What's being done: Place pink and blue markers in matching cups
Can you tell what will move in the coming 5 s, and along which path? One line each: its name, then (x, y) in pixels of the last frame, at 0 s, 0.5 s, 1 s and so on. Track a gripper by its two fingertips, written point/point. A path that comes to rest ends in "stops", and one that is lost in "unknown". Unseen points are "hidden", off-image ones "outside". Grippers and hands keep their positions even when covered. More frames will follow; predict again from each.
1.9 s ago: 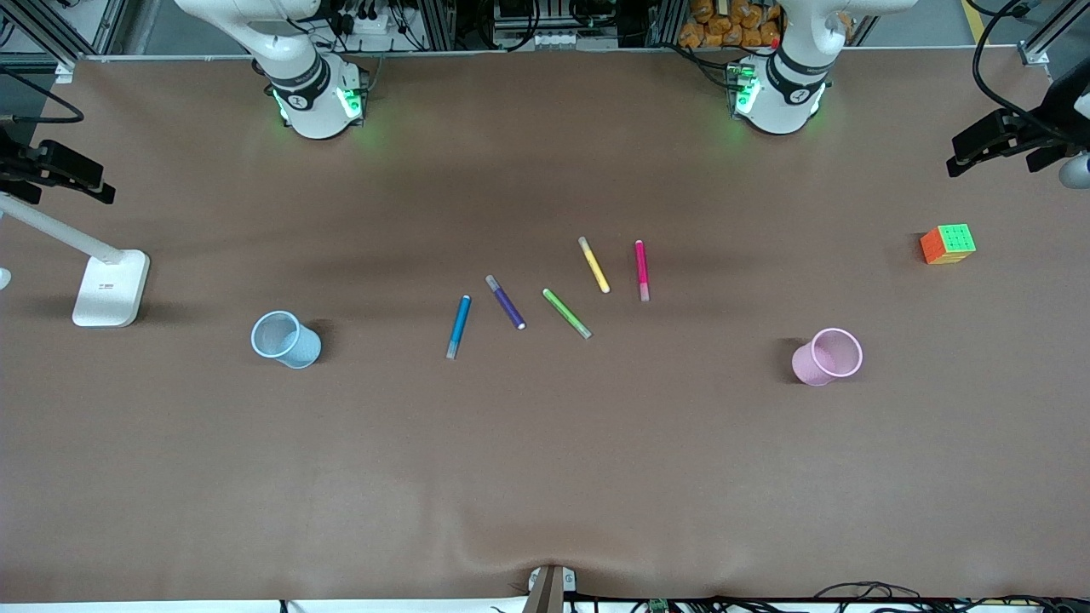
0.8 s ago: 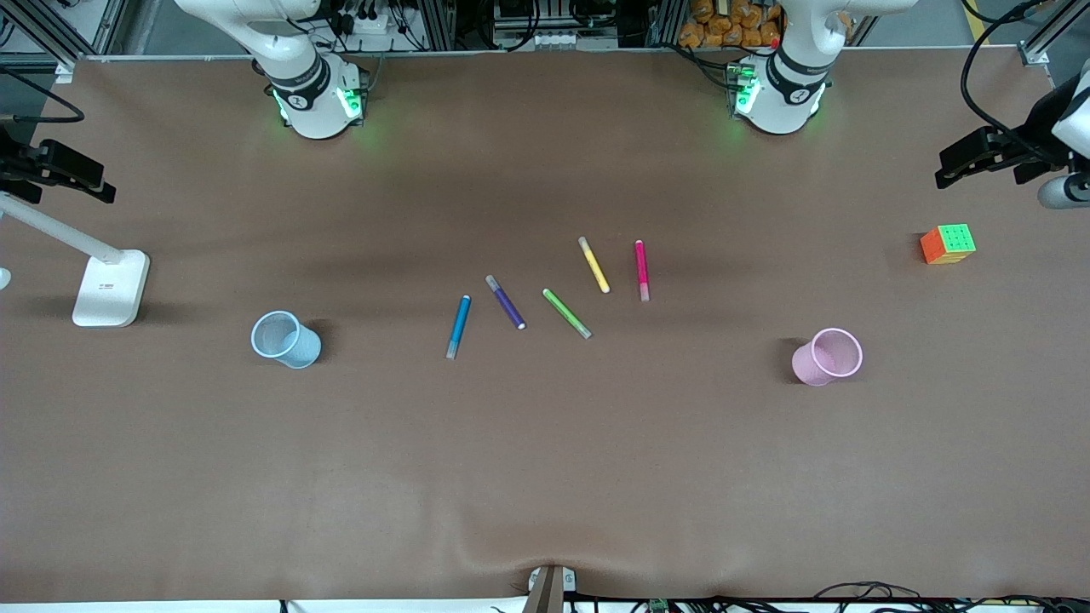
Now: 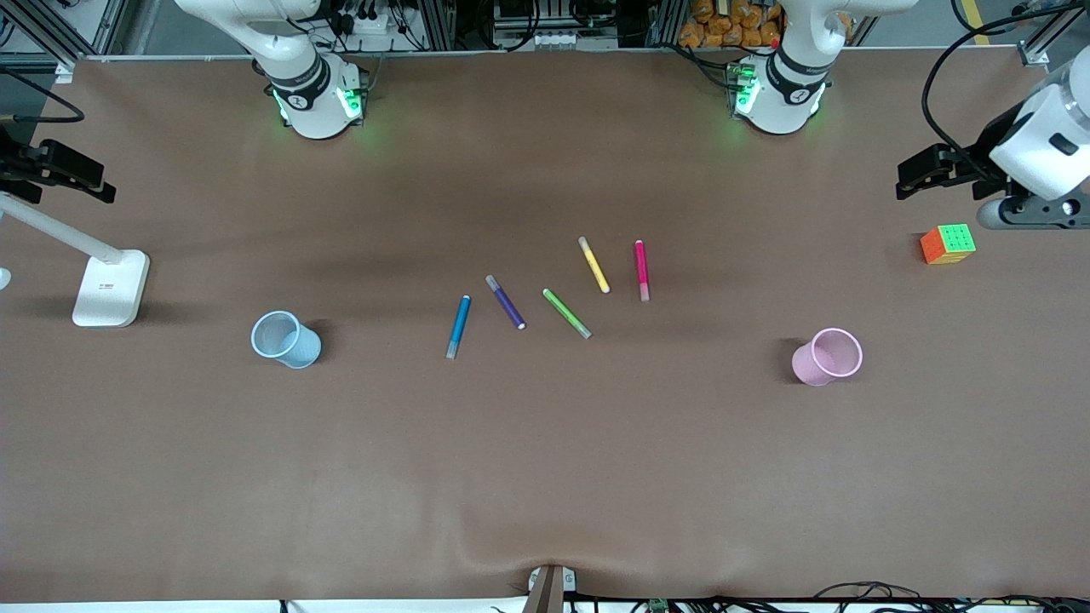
robot's left gripper: (902, 196)/(973, 195) (855, 205)/(922, 202) (820, 220)/(883, 216) (775, 237)/(836, 231) (701, 258)/(757, 249) (687, 259)/(740, 251) (664, 265)/(713, 259) (656, 268)/(703, 261) (642, 268)/(687, 261) (635, 277)/(677, 270) (637, 289)/(665, 284)
robot's right gripper: (42, 195)/(111, 195) (42, 196)/(111, 196) (47, 197)/(117, 195) (47, 197)/(117, 195) (35, 207)/(105, 207) (58, 212)/(126, 210) (158, 240)/(222, 229) (263, 274)/(323, 268) (349, 312)/(403, 307) (391, 319)/(442, 320) (414, 324)/(462, 330)

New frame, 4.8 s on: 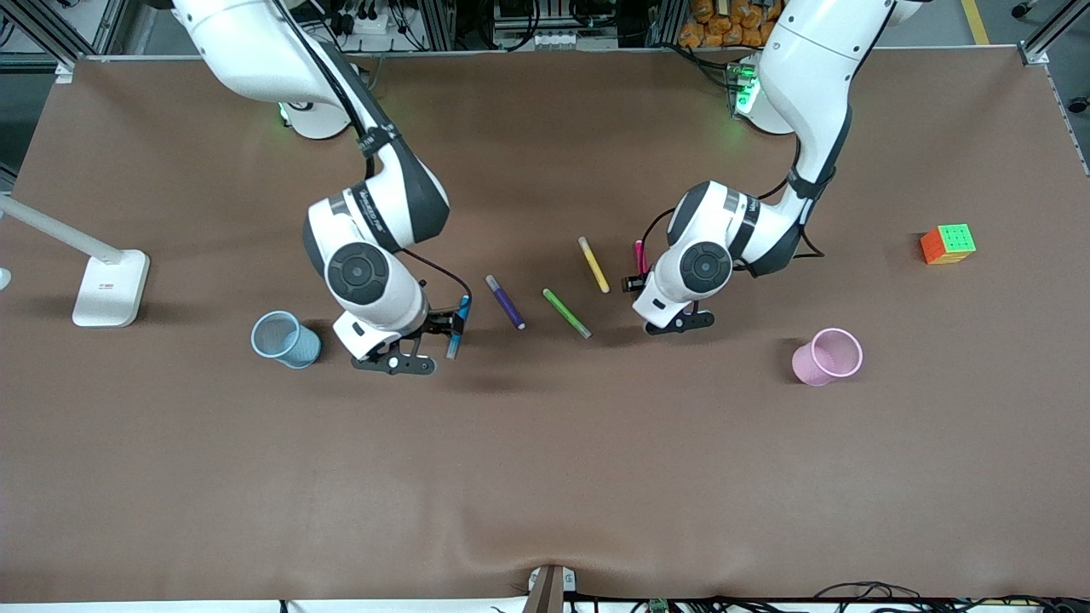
pink marker: (642, 271) (642, 271) (642, 271) (644, 271) (679, 271) (742, 281) (820, 298) (860, 316) (875, 340) (868, 355) (853, 364)
robot's left gripper: (635, 286)/(671, 280) (635, 288)/(660, 283) (639, 286)/(655, 283) (644, 287)/(651, 285) (675, 288)/(683, 286) (746, 302)/(755, 299) (833, 316)/(842, 311) (887, 332)/(895, 325) (898, 361)/(905, 353) (890, 372)/(897, 364) (877, 375)/(882, 367)
robot's right gripper: (401, 323)/(450, 328) (434, 325)/(479, 333) (432, 330)/(476, 333) (431, 331)/(475, 333) (432, 330)/(475, 333) (444, 333)/(467, 335) (452, 336)/(460, 336) (452, 344)/(461, 343) (429, 343)/(438, 340) (393, 338)/(402, 334) (350, 326)/(358, 320)

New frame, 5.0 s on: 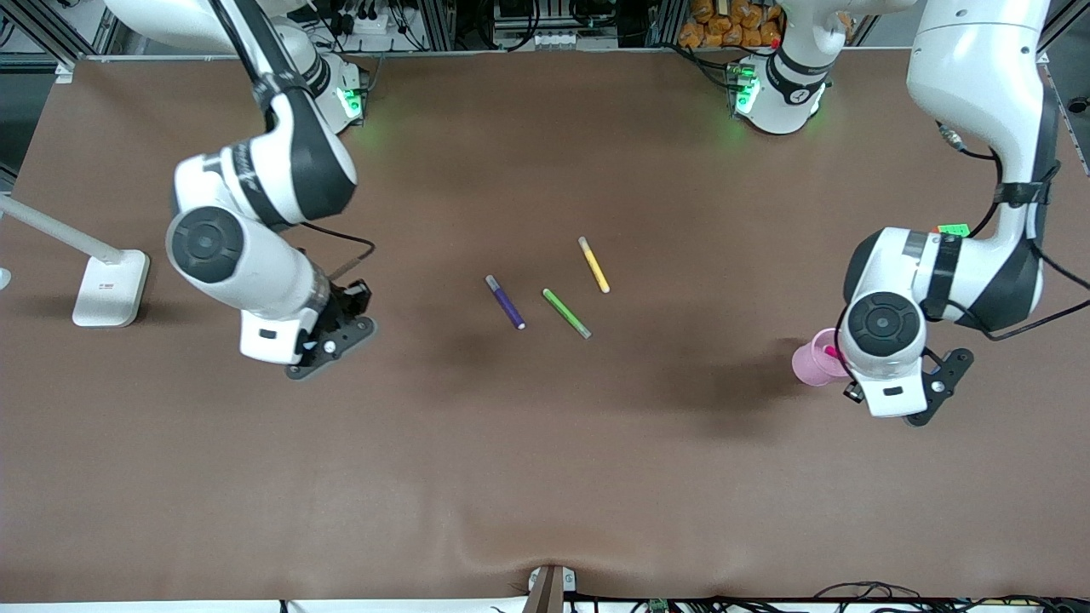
blue marker: hidden hidden (244, 313) (247, 315) (255, 318) (261, 323) (267, 327) (274, 332) (278, 334) (279, 337) (280, 343)
robot's left gripper: (875, 375)/(880, 367) (851, 375)/(856, 368) (845, 391)/(868, 358) (841, 393)/(872, 350) (858, 372)/(898, 331) (906, 333)/(957, 299) (959, 275)/(1022, 255) (975, 248)/(1043, 230) (986, 225)/(1058, 210) (995, 204)/(1068, 191) (996, 203)/(1070, 190)
robot's right gripper: (346, 324)/(355, 319) (291, 317)/(300, 310) (254, 321)/(261, 313) (260, 317)/(264, 308) (278, 324)/(281, 315) (286, 328)/(288, 319) (288, 330)/(290, 320) (294, 332)/(295, 323) (295, 328)/(295, 319) (292, 326)/(293, 313) (286, 337)/(287, 292)

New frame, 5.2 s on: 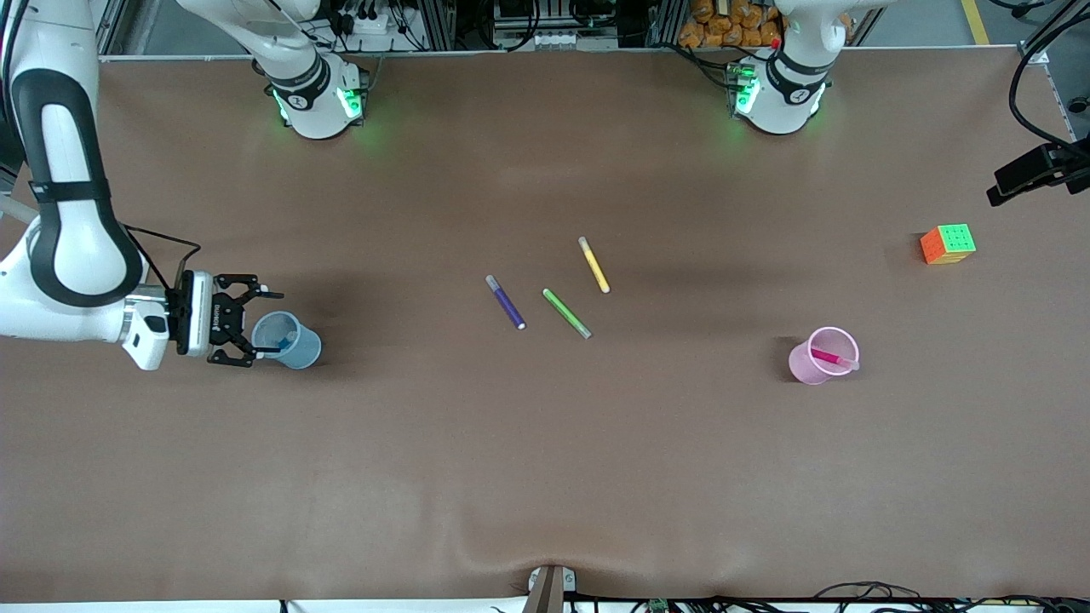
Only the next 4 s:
robot's left gripper: (996, 202)/(1069, 189) (989, 199)/(1062, 187) (959, 199)/(1032, 191) (938, 198)/(1011, 193) (927, 197)/(1000, 192) (933, 197)/(1006, 191) stops
robot's right gripper: (280, 342)/(283, 292) (249, 338)/(260, 285) (177, 314)/(205, 259) (126, 273)/(182, 233) (67, 239)/(135, 221) (61, 209)/(129, 204) (41, 195)/(109, 195) stops

